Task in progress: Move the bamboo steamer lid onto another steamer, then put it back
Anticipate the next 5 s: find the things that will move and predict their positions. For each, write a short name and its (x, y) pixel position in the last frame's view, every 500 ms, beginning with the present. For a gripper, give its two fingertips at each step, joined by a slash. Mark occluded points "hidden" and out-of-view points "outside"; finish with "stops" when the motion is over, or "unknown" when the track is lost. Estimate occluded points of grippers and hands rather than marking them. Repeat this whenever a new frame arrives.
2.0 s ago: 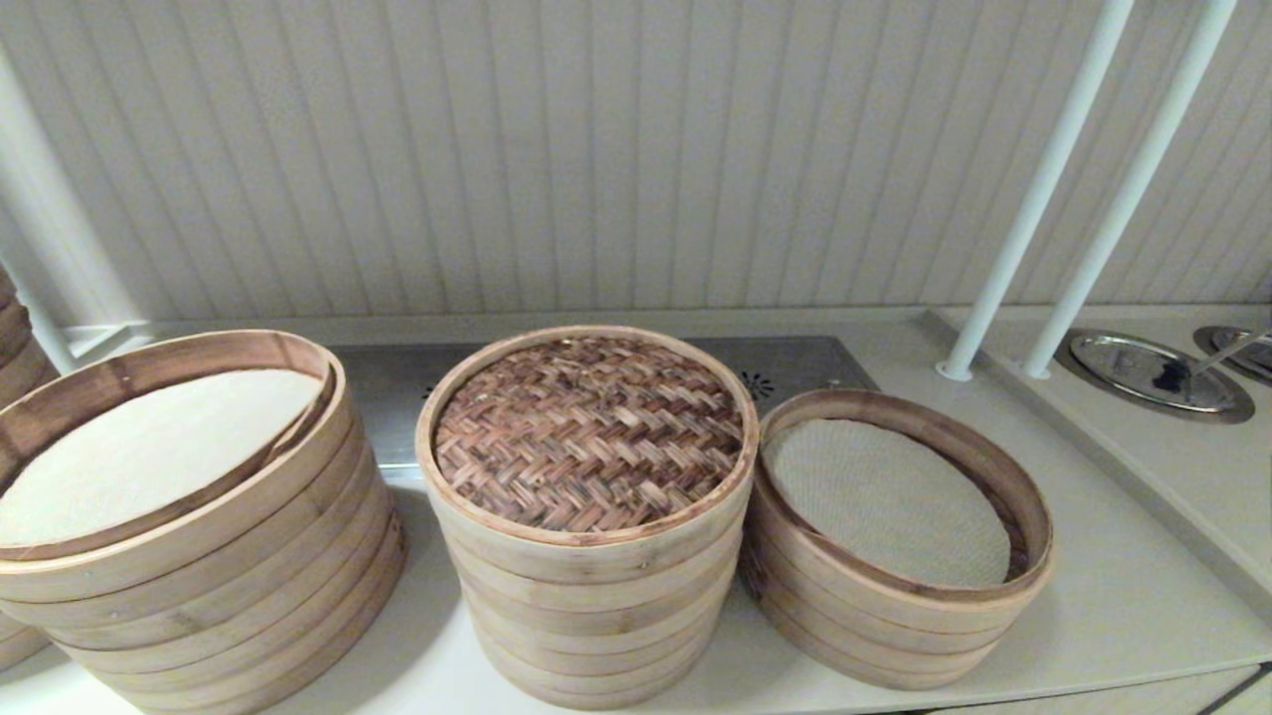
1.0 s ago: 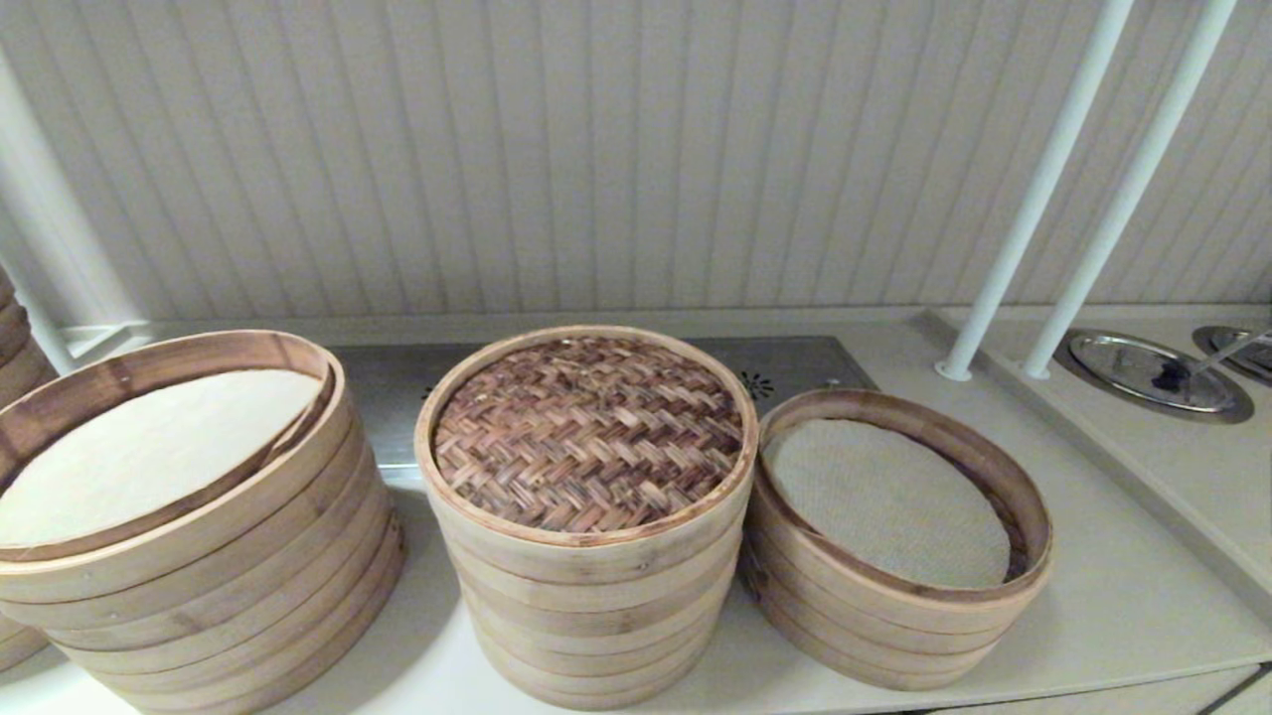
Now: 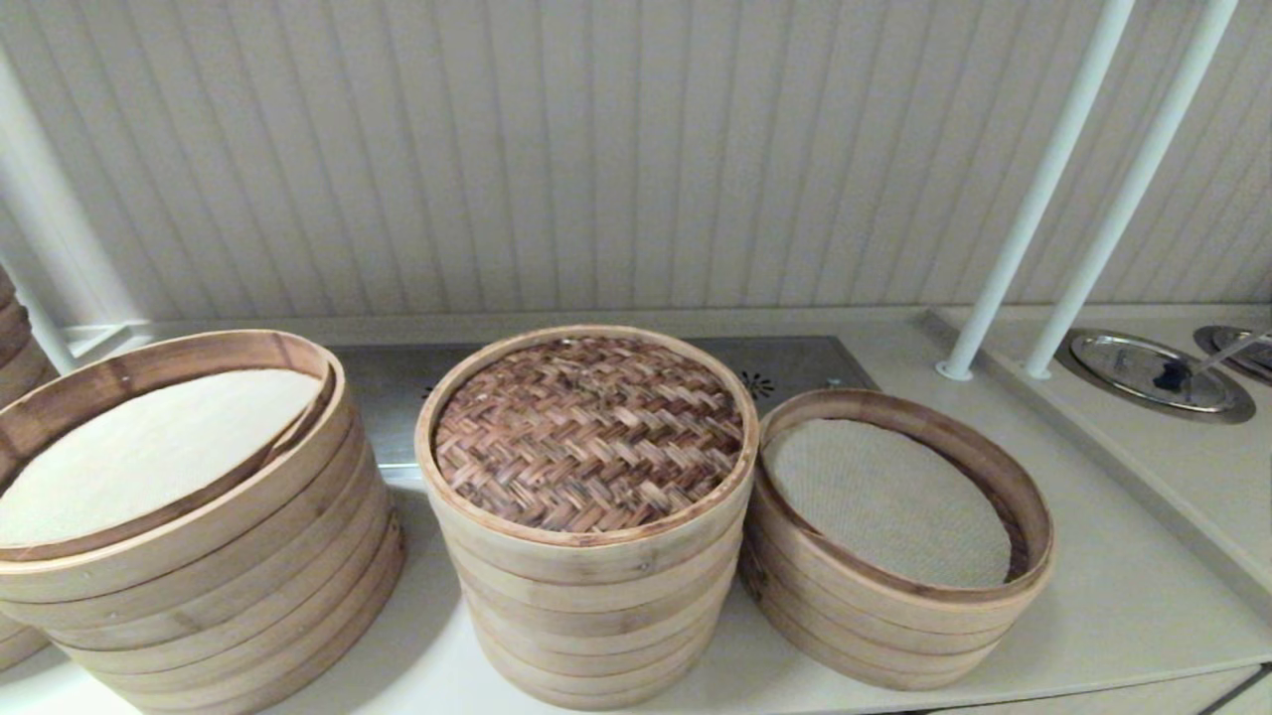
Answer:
woven bamboo steamer lid: (588, 451) (588, 451) (588, 451) (588, 451) (588, 451) (588, 451) (588, 451) (588, 451) (589, 449) (593, 443) (602, 427)
robot's right gripper: (1266, 242)/(1268, 244) (866, 227)/(869, 228) (703, 303)/(721, 301) (618, 333)/(683, 317) (579, 383)/(663, 350) (573, 396)/(665, 356) (567, 391)/(660, 349) (584, 392)/(645, 363) (600, 388)/(603, 386) (608, 375)/(611, 373) (615, 346)/(619, 344)

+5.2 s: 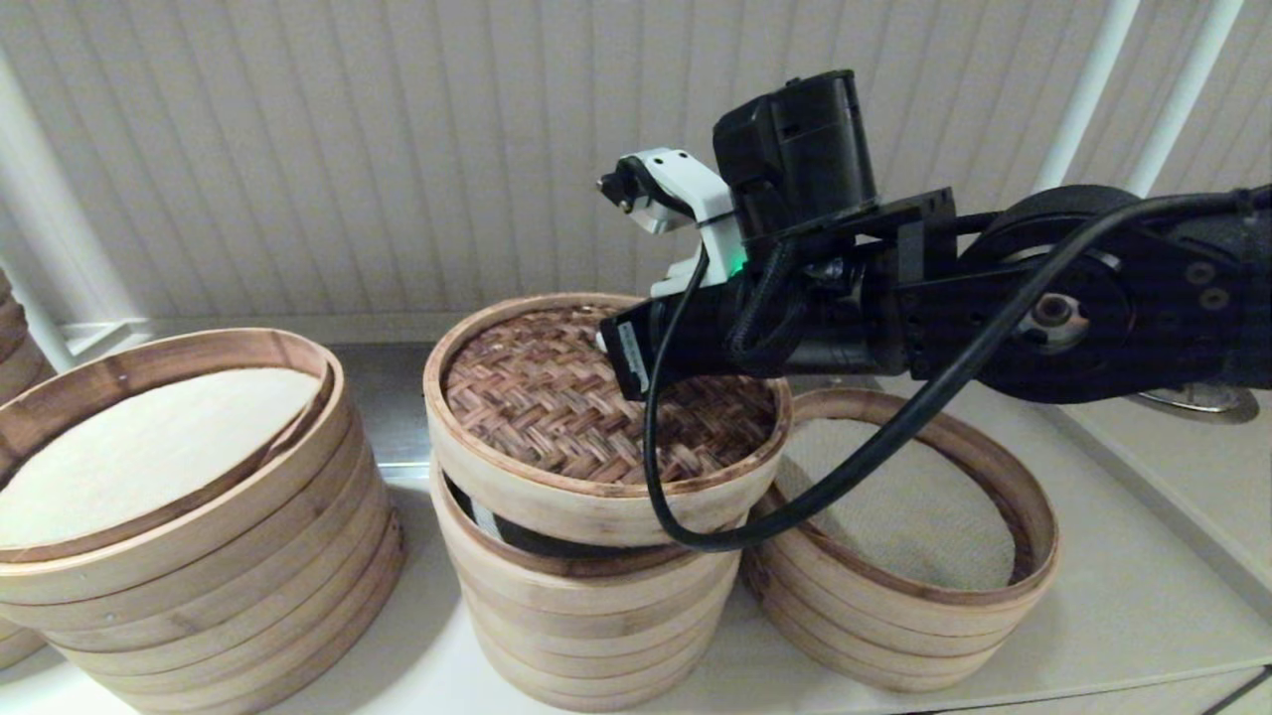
woven bamboo steamer lid: (606, 419) (688, 402) (813, 413) (942, 430) (965, 447) (966, 448) (944, 442) (916, 450) (918, 471) (924, 472) (923, 481)
robot's right gripper: (620, 340)/(624, 338) (681, 325)/(685, 323) (813, 326)/(816, 324) (925, 356)/(929, 355) (958, 386)/(962, 385) (960, 378)/(964, 377) (941, 379)/(944, 378) (911, 391)/(914, 391) (909, 414)/(913, 414) (922, 412)/(926, 412) (923, 428)/(926, 427)

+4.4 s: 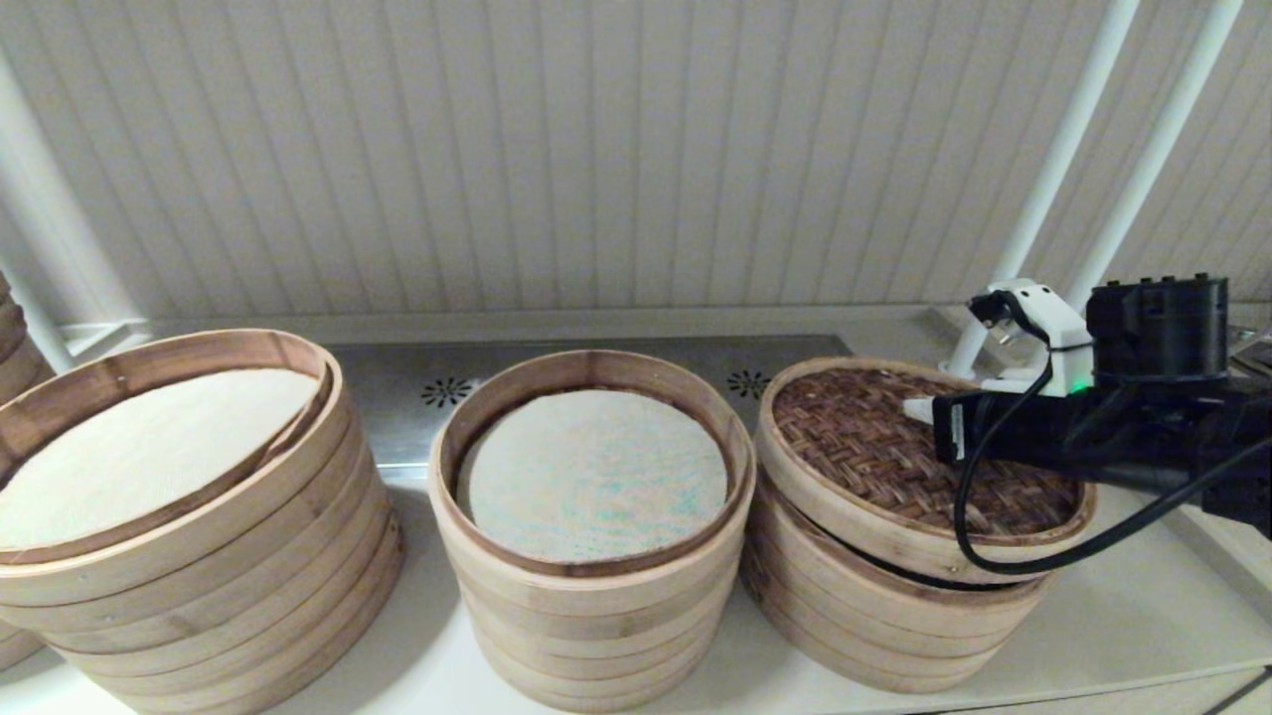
robot's right gripper: (919, 411)/(922, 410) (924, 426)/(927, 425) (917, 434)/(920, 433) (915, 436)/(918, 436) (900, 433)/(953, 422) (976, 415)/(1071, 399) (1251, 517)/outside outside outside outside outside

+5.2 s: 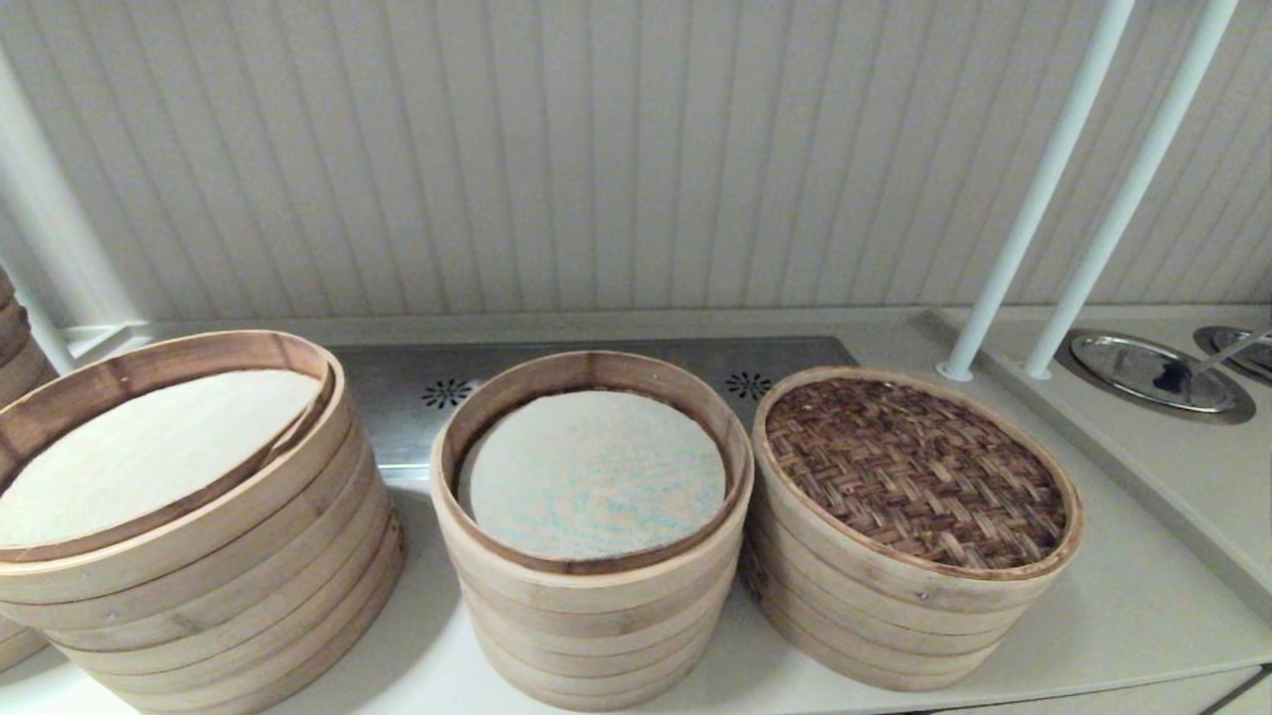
robot's right gripper: outside outside outside outside outside outside (1116, 366)/(1121, 366) (938, 353)/(959, 350) (896, 377)/(961, 366) (883, 406)/(963, 389) (873, 426)/(959, 405)

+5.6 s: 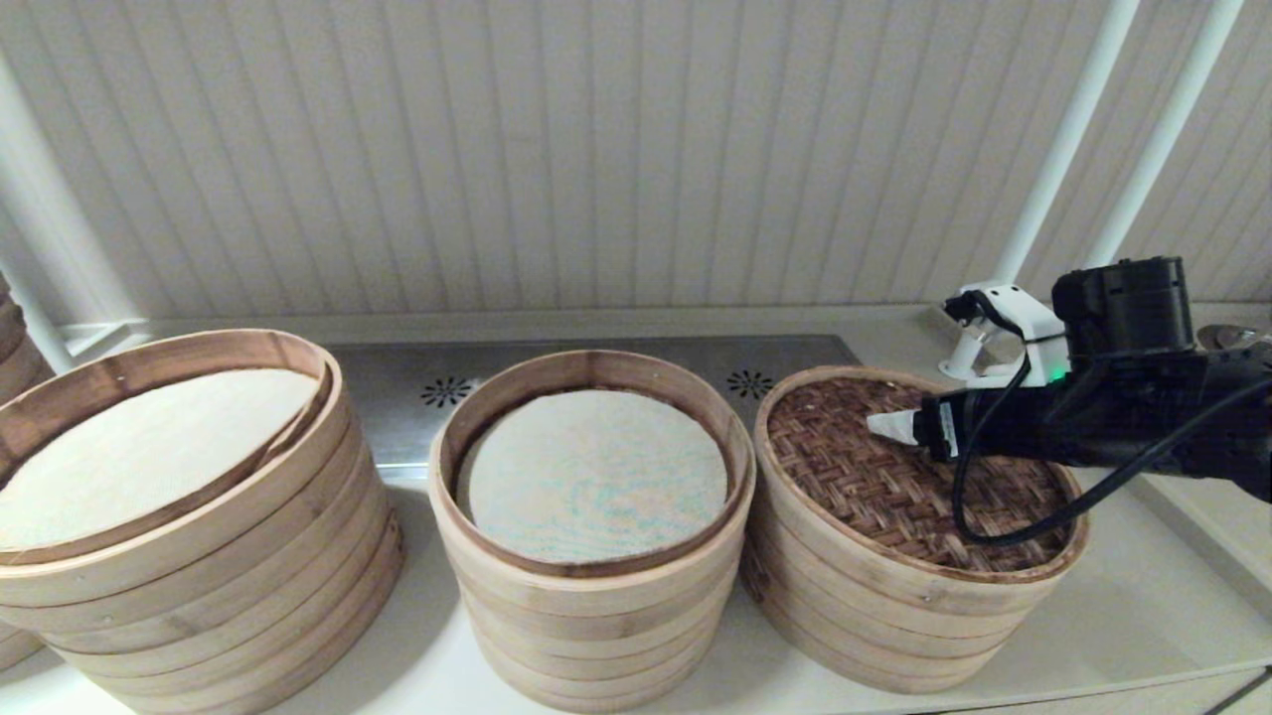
woven bamboo steamer lid: (916, 489) (916, 489) (920, 483) (925, 469) (932, 453) (956, 419) (954, 360) (830, 359) (701, 370) (636, 384) (610, 405)
robot's right gripper: (879, 429)/(948, 412) (903, 430)/(908, 429) (904, 424)/(909, 422) (908, 403)/(912, 402) (917, 385)/(922, 383) (940, 347)/(945, 346) (936, 271)/(941, 270) (811, 268)/(816, 266) (684, 288)/(689, 286) (629, 309)/(634, 307) (604, 329)/(609, 326)

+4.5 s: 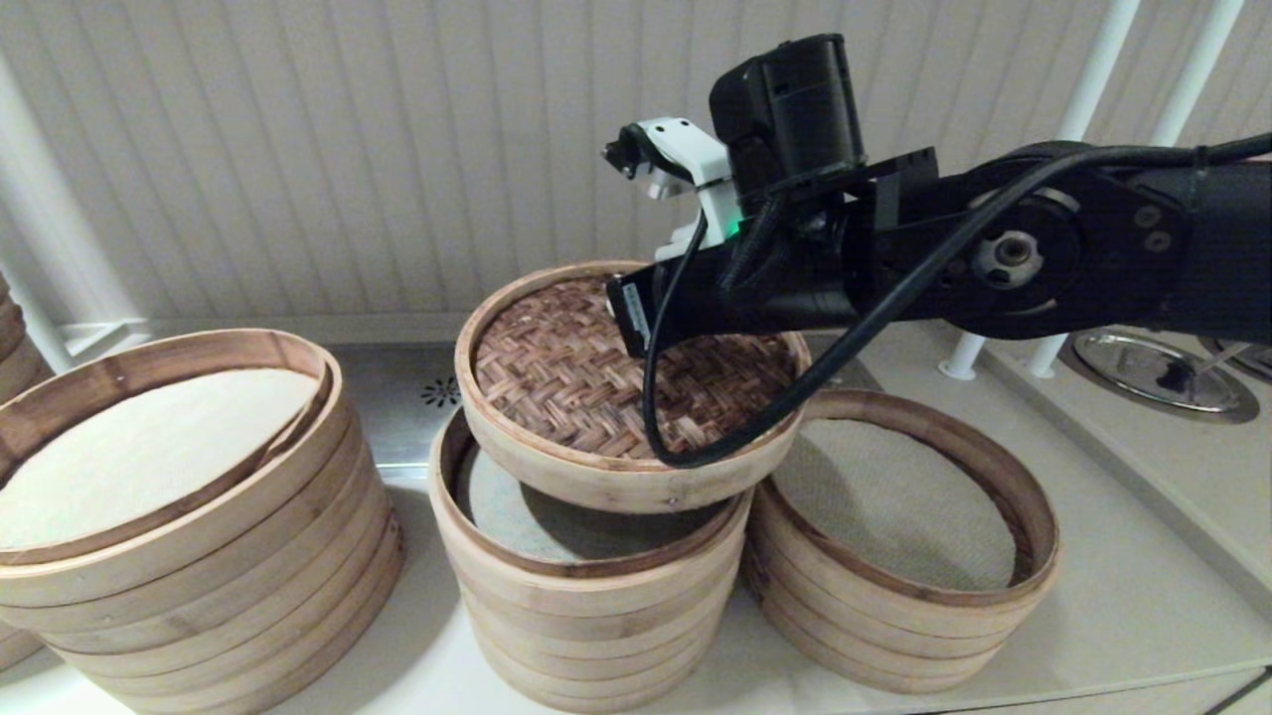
woven bamboo steamer lid: (632, 385) (608, 406) (594, 425) (585, 442) (584, 443) (592, 450) (602, 449) (591, 445) stops
robot's right gripper: (628, 309)/(633, 307) (603, 330)/(607, 328) (585, 349)/(590, 346) (578, 364)/(582, 361) (591, 386)/(596, 383) (600, 382)/(605, 379) (603, 372)/(607, 369) (590, 367)/(595, 364) (584, 380)/(589, 377) (585, 382)/(598, 374) (576, 360)/(643, 323)

